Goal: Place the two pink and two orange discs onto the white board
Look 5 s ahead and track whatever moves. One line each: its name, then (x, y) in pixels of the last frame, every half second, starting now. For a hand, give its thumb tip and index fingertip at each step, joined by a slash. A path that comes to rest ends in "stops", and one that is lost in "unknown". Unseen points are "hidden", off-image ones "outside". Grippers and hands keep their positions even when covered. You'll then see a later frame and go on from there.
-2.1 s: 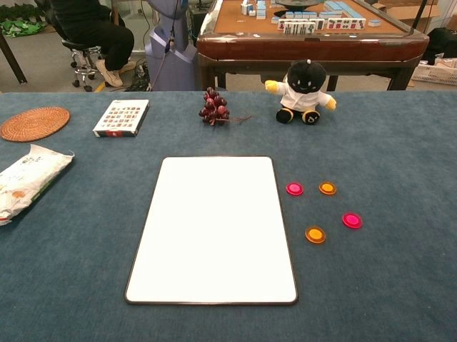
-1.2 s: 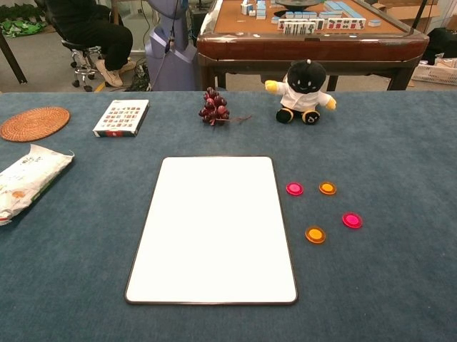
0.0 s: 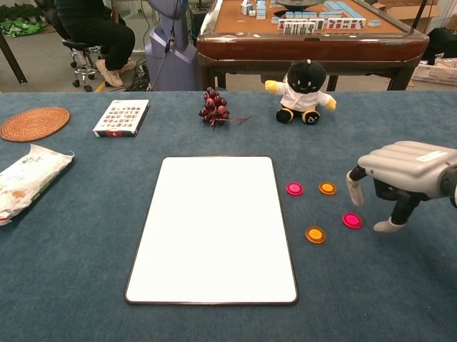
pink disc: (352, 220) (352, 220) (353, 219) (351, 217) (351, 217) (339, 211) (292, 204) (248, 216) (243, 237) stops
robot hand: (376, 228)/(358, 204) (359, 229)/(343, 207) (356, 230)/(340, 209) (358, 229)/(343, 209) (355, 229)/(342, 210) (342, 223)/(331, 203) (296, 217)/(283, 197) (251, 229)/(239, 209) (251, 232)/(220, 197) (289, 198)/(263, 165) (303, 186)/(283, 157)

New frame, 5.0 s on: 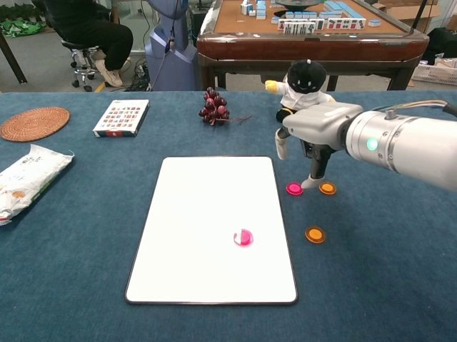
pink disc: (294, 189) (294, 189) (294, 189) (294, 189) (291, 187) (281, 184) (257, 192) (243, 200) (240, 206) stops
robot hand: (303, 186)/(283, 157) (305, 192)/(290, 169) (301, 196)/(289, 177) (299, 196)/(289, 179) (294, 194)/(287, 180) (285, 193)/(277, 177) (261, 200)/(252, 184) (248, 209)/(238, 192) (254, 206)/(237, 180) (312, 212)/(291, 189) (359, 232)/(333, 207)

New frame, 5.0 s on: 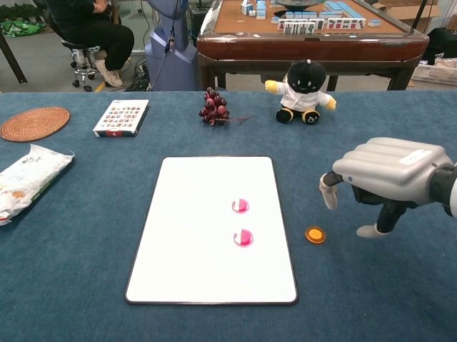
orange disc: (316, 234) (316, 234) (316, 234) (316, 234) (315, 231) (306, 219) (266, 192) (225, 196) (201, 208) (191, 223) (193, 236)
robot hand: (359, 232)/(333, 207) (345, 242)/(321, 218) (335, 244)/(312, 221) (330, 246)/(308, 223) (324, 243)/(306, 222) (311, 230)/(298, 212) (271, 203)/(258, 185) (229, 208)/(218, 191) (204, 218)/(194, 201) (195, 232)/(180, 212) (212, 229)/(183, 195)

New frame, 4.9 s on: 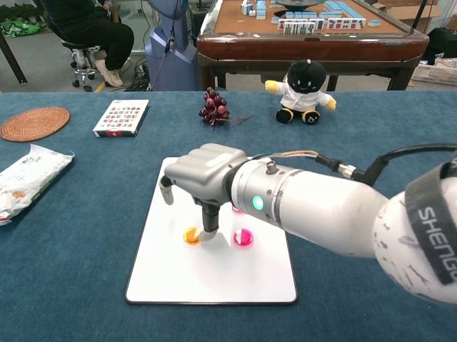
orange disc: hidden (327, 188) (327, 188) (327, 188) (327, 188) (327, 188) (327, 188) (327, 188) (322, 182) (281, 168) (234, 182)
robot hand: (199, 238)/(170, 203) (263, 194)/(237, 161) (314, 181)/(291, 152) (341, 181)/(322, 157) (341, 195)/(326, 175) (335, 198)/(322, 180) (332, 197)/(322, 180) (331, 197)/(323, 182) (326, 190)/(318, 175) (284, 177)/(276, 162) (237, 191)/(229, 176)

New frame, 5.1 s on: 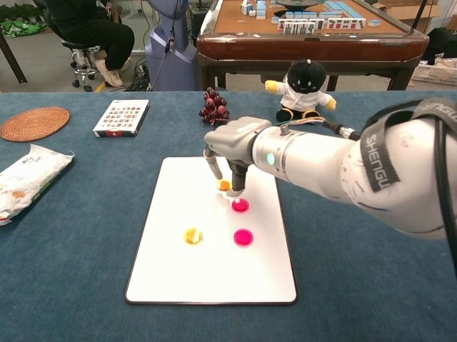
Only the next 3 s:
orange disc: (224, 185) (202, 190) (190, 194) (189, 200) stops
robot hand: (228, 194)/(220, 178) (206, 199)/(199, 183) (195, 203)/(186, 187) (196, 204)/(178, 176) (261, 175)/(239, 147) (362, 150)/(339, 122) outside

